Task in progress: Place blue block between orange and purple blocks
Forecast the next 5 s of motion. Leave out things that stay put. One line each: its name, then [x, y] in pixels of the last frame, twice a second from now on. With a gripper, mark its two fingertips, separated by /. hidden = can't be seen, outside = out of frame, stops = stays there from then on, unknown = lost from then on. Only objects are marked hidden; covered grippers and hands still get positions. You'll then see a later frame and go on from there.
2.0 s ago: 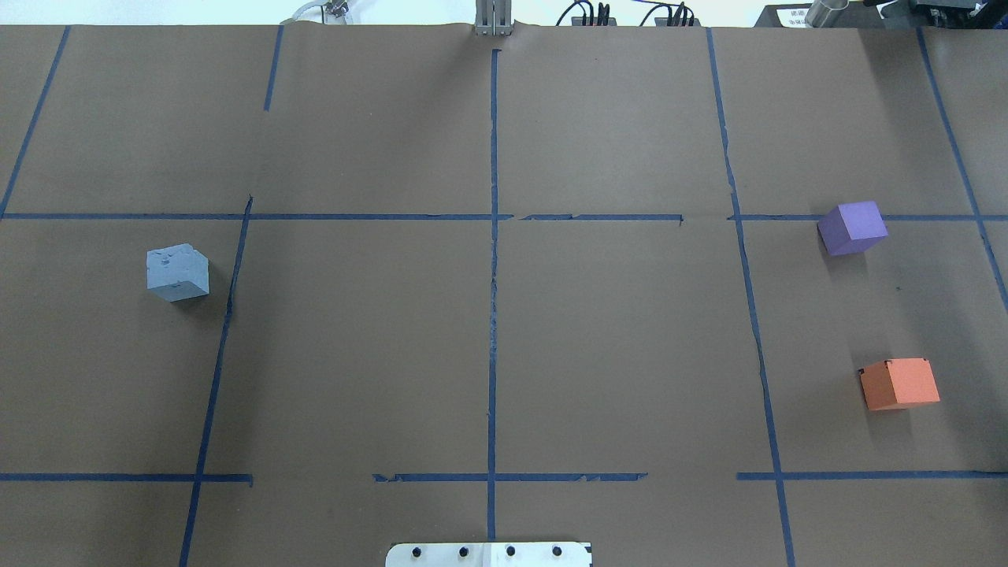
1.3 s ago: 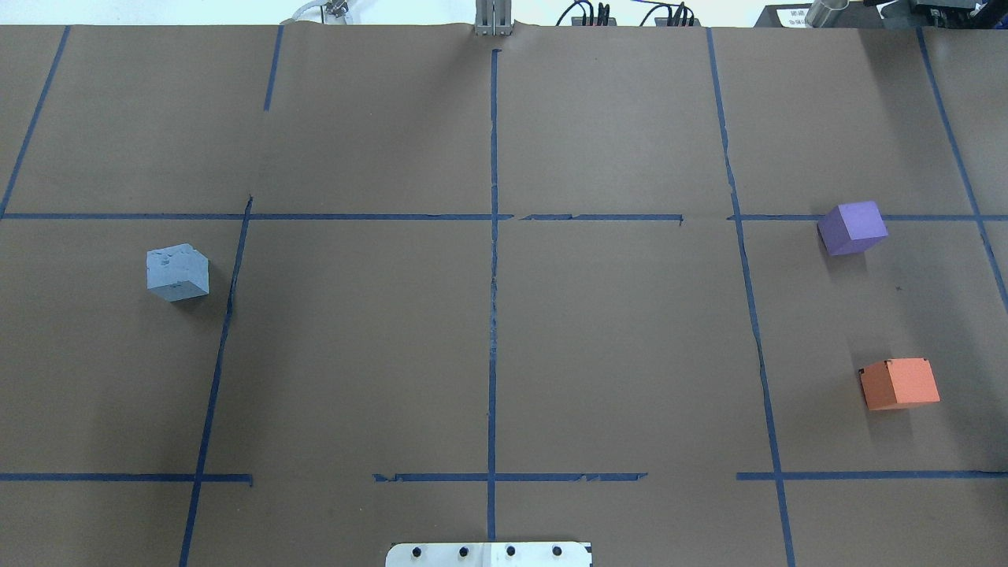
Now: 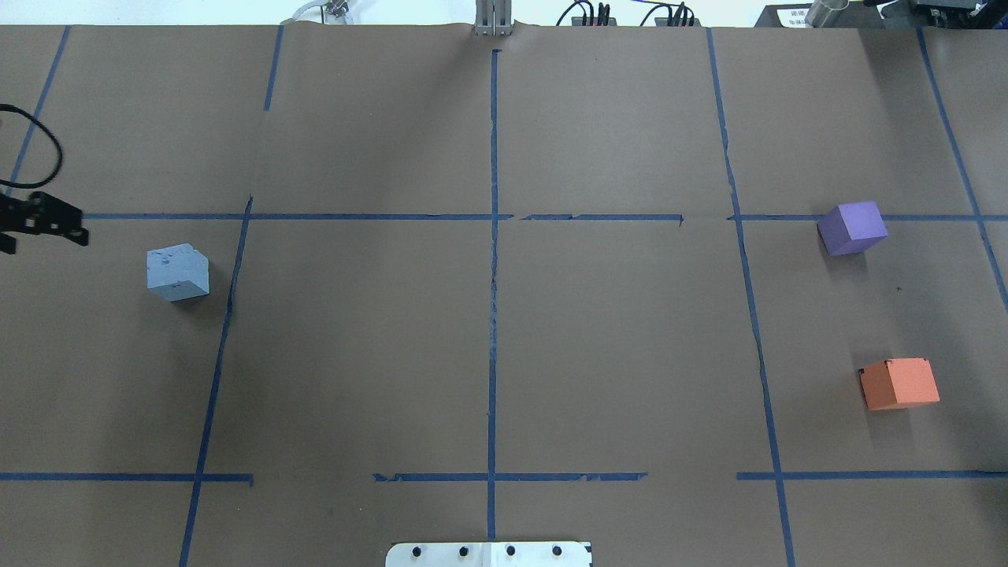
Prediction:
light blue block: [178, 273] [178, 273] [178, 273] [172, 274] [173, 274] [201, 255] [320, 247] [452, 280] [494, 294] stops
robot's left gripper: [75, 254]/[140, 246] [109, 265]/[172, 258] [130, 270]/[192, 264] [137, 274]/[195, 270] [151, 275]/[200, 271] [219, 237]/[257, 235] [371, 251]/[408, 250] [469, 285]/[507, 283] [457, 277]/[513, 274] [332, 217]/[395, 217] [146, 190]/[212, 203]
robot's right gripper: outside outside outside outside outside outside outside outside outside outside [900, 194]/[961, 187]

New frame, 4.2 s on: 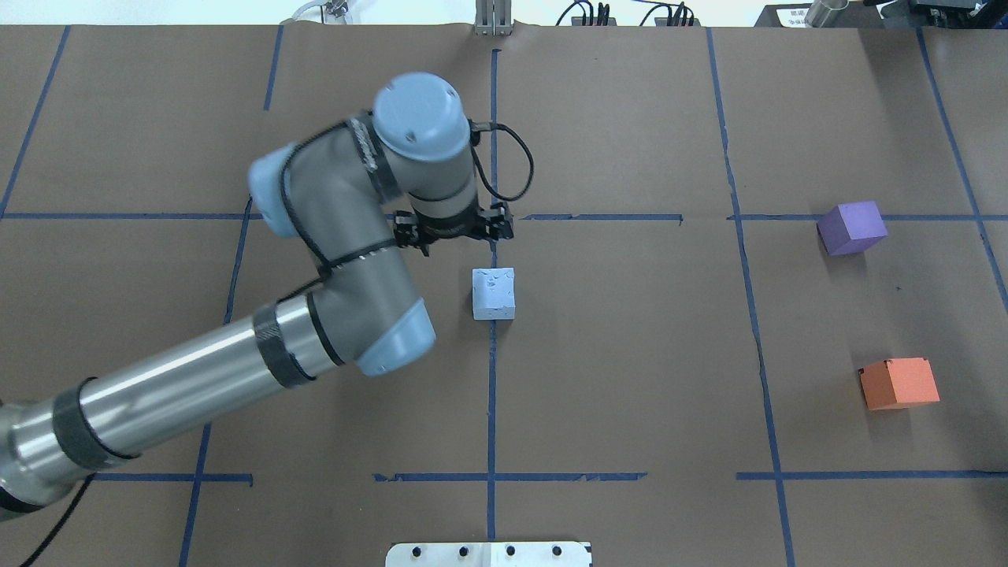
light blue block: [493, 294] [493, 294] [493, 294] [493, 294] [493, 294] [493, 294] [493, 294] [540, 284] [635, 262] [752, 256] [884, 290]
robot's left gripper: [418, 245]/[479, 241] [234, 195]/[299, 203] [110, 193]/[176, 207] [103, 196]/[169, 210] [102, 197]/[168, 210] [102, 197]/[168, 210] [102, 197]/[169, 209] [102, 197]/[169, 209] [98, 202]/[166, 212] stops
robot's right gripper: outside outside [768, 207]/[833, 203] [570, 265]/[636, 267] [472, 277]/[534, 281] [466, 283]/[526, 286] [467, 293]/[524, 294] [480, 289]/[517, 290] [589, 250]/[627, 248] [772, 262]/[811, 255] [867, 297]/[905, 292]

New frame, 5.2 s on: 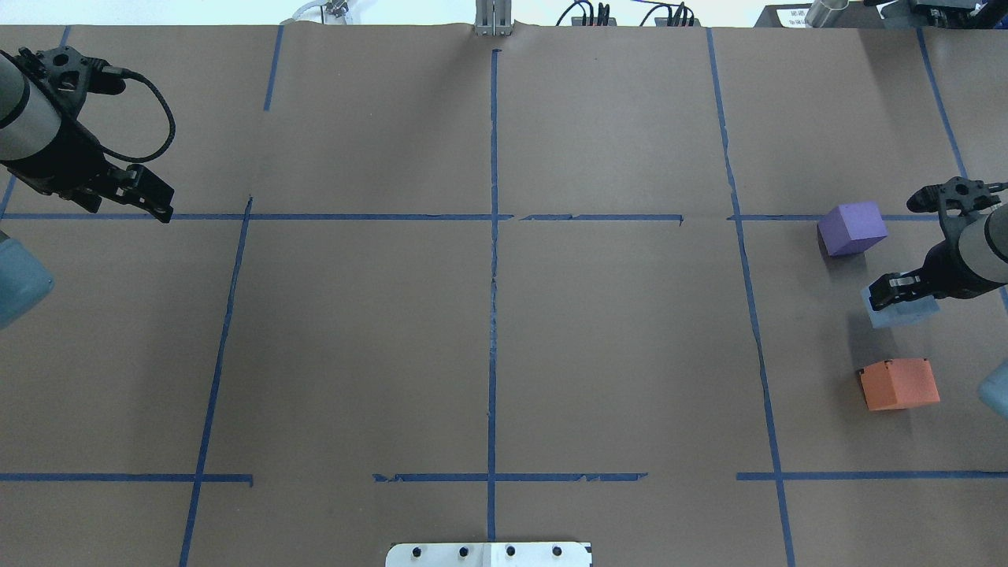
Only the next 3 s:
robot's left gripper: [99, 207]/[166, 216] [99, 207]/[167, 216] [98, 208]/[165, 218] outside/[18, 214] outside outside outside
robot's right gripper: [875, 303]/[913, 299] [872, 304]/[910, 299] [894, 279]/[950, 273] outside outside stops

